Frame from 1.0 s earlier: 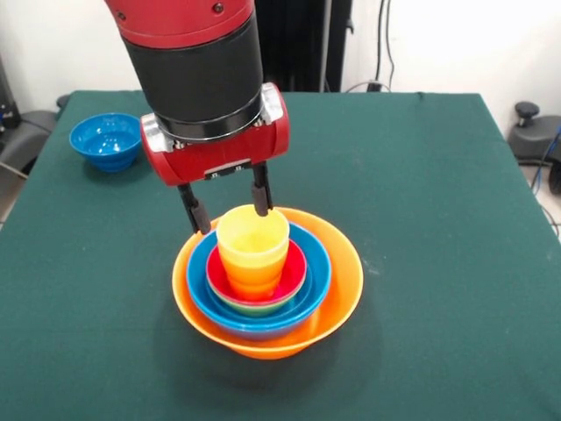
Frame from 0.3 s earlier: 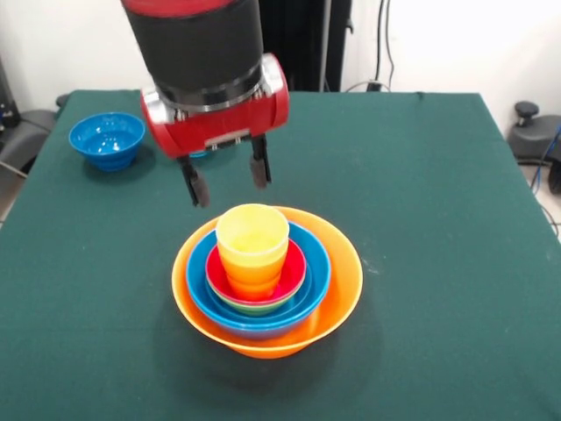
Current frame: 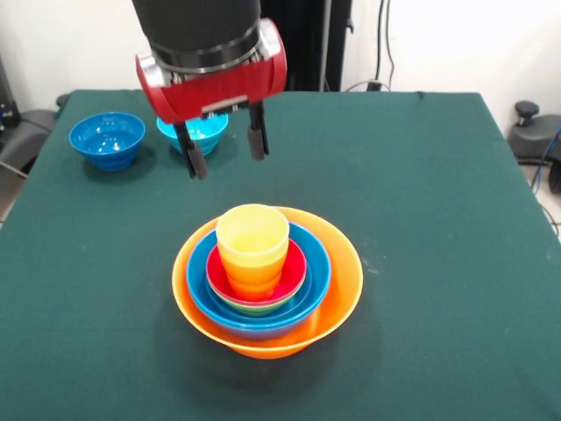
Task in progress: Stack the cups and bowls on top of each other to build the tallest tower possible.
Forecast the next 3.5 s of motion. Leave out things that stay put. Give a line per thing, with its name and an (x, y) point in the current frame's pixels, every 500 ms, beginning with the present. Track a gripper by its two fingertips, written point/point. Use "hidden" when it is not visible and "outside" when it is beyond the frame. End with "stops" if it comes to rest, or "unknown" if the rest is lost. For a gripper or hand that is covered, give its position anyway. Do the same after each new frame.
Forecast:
gripper: (256, 151)/(211, 165) (254, 130)/(208, 143) (272, 115)/(229, 128) (291, 124)/(251, 138) (302, 135)/(265, 149) (303, 131)/(268, 145) (291, 97)/(255, 111) (269, 85)/(232, 98)

